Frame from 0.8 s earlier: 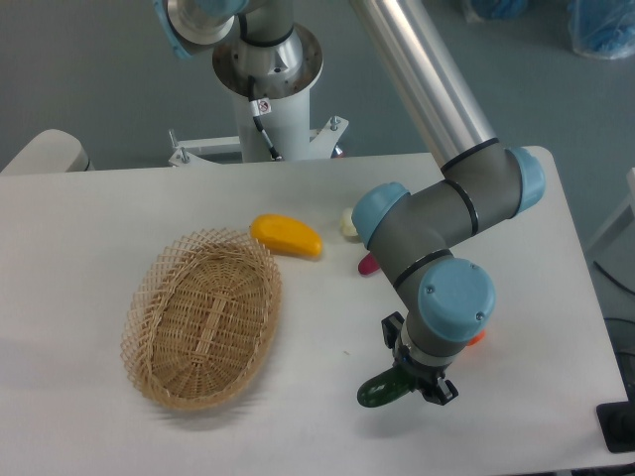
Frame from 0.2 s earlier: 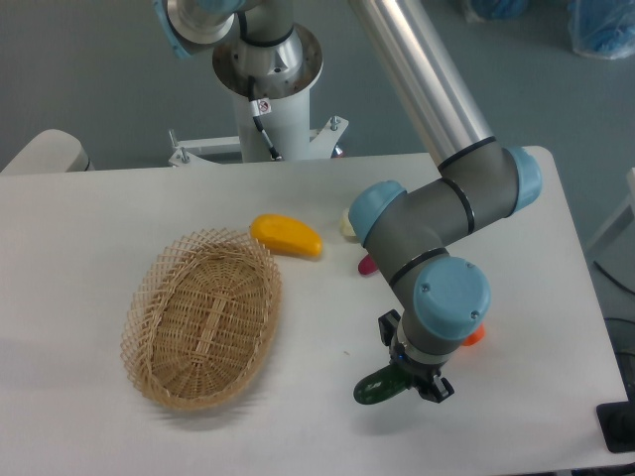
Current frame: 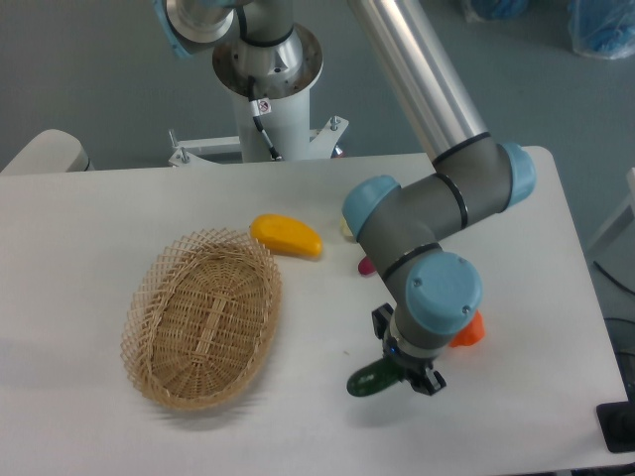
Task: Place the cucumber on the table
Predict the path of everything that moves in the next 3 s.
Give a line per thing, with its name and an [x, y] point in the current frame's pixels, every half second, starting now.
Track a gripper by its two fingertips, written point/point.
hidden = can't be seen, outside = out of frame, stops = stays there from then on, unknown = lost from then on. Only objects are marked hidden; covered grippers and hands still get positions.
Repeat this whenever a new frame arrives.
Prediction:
dark green cucumber: [395, 371] [367, 324] [360, 310] [355, 298] stops
gripper: [404, 373]/[398, 365] [370, 321]/[365, 314] [356, 309]/[352, 301] [361, 303]/[358, 291] [357, 316]/[348, 267] [371, 334]/[354, 284] [402, 365]/[375, 316]

